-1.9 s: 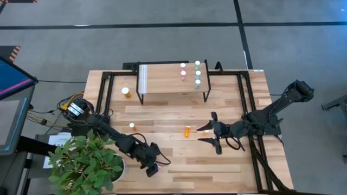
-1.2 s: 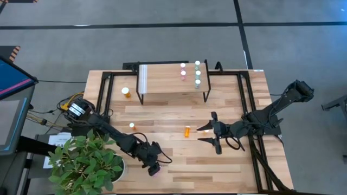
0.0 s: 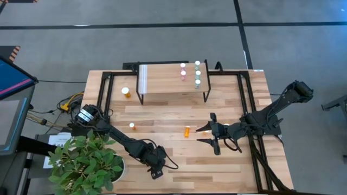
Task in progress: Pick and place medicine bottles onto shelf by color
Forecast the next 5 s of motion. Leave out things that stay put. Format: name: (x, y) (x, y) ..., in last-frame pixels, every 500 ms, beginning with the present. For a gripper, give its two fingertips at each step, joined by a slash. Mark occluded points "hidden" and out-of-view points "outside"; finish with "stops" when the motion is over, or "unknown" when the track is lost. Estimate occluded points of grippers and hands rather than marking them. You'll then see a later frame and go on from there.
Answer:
pink medicine bottle: hidden hidden hidden hidden hidden hidden hidden hidden (168, 138) (178, 116) (184, 94)
robot's left gripper: (157, 162)/(159, 169) (158, 162)/(160, 168) (155, 159)/(158, 166) (151, 162)/(155, 170) (153, 166)/(156, 173) (155, 163)/(158, 171) (155, 163)/(157, 169) (157, 165)/(158, 169) (169, 142)/(170, 146) (184, 117)/(185, 121) (186, 88)/(187, 91)

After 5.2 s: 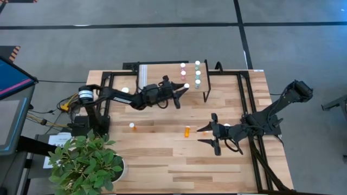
robot's left gripper: (187, 84)/(188, 87) (184, 79)/(186, 82) (184, 79)/(186, 82) (184, 79)/(187, 83) (184, 79)/(187, 83) (185, 81)/(188, 85) (184, 81)/(187, 85) (183, 80)/(187, 84) (183, 82)/(187, 86) (182, 81)/(185, 85) (176, 77)/(180, 81)

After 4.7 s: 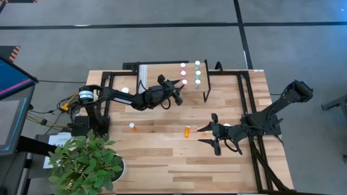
large orange medicine bottle: (223, 128) (223, 128) hidden hidden hidden (226, 129) (225, 128) (223, 127) (223, 127) (217, 124) (216, 123)
robot's left gripper: (181, 80)/(184, 84) (171, 77)/(175, 82) (157, 95)/(160, 101) (151, 104)/(152, 110) (151, 105)/(152, 111) (151, 106)/(152, 112) (151, 105)/(152, 112) (151, 105)/(152, 112) (151, 105)/(152, 111) (152, 107)/(152, 113) (153, 111)/(153, 117)
robot's right gripper: (198, 141)/(197, 132) (198, 141)/(198, 132) (201, 132)/(203, 124) (206, 131)/(210, 124) (206, 134)/(209, 128) (207, 136)/(211, 130) (206, 135)/(211, 130) (205, 139)/(210, 134) (206, 138)/(210, 132) (201, 136)/(205, 131) (201, 137)/(202, 134)

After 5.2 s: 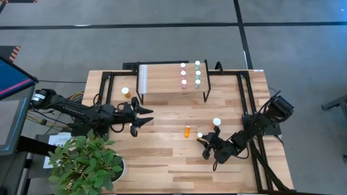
small orange medicine bottle: (199, 137) (187, 132) (181, 133) stops
robot's left gripper: (154, 112)/(154, 118) (171, 121)/(170, 128) (182, 125)/(181, 134) (182, 128)/(181, 136) (182, 128)/(181, 136) (182, 128)/(181, 137) (183, 129)/(181, 137) (183, 127)/(181, 136) stops
robot's right gripper: (197, 139)/(198, 136) (185, 135)/(186, 132) (179, 136)/(180, 133) (178, 135)/(179, 132) (177, 135)/(178, 132) (176, 136)/(177, 133) (177, 136)/(177, 133) (177, 136)/(177, 133) (177, 136)/(177, 133) (177, 136)/(177, 133) (177, 141)/(178, 133)

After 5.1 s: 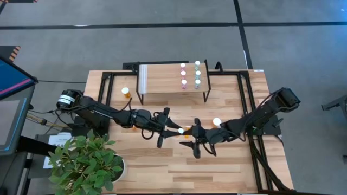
small orange medicine bottle: (179, 132) (173, 97) (171, 84) (168, 71) stops
robot's left gripper: (182, 129)/(182, 133) (175, 94)/(177, 98) (171, 71)/(174, 74) (168, 65)/(171, 67) (168, 63)/(170, 65) (170, 64)/(173, 66) (170, 65)/(173, 67) (170, 66)/(173, 68) (170, 66)/(174, 69) (167, 62)/(172, 66) (165, 75)/(169, 81)

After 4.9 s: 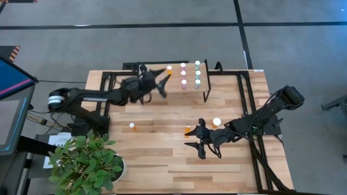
small orange medicine bottle: (133, 127) hidden hidden (133, 127) (133, 127) (133, 127) (133, 127) (145, 111) (159, 93) (169, 83) hidden
robot's left gripper: (166, 69)/(171, 74) (157, 107)/(158, 113) (140, 117)/(142, 124) (130, 120)/(132, 129) (130, 122)/(132, 130) (132, 121)/(134, 128) (133, 124)/(134, 128) (143, 117)/(144, 121) (162, 87)/(163, 92) (170, 77)/(170, 81) (171, 74)/(172, 78)

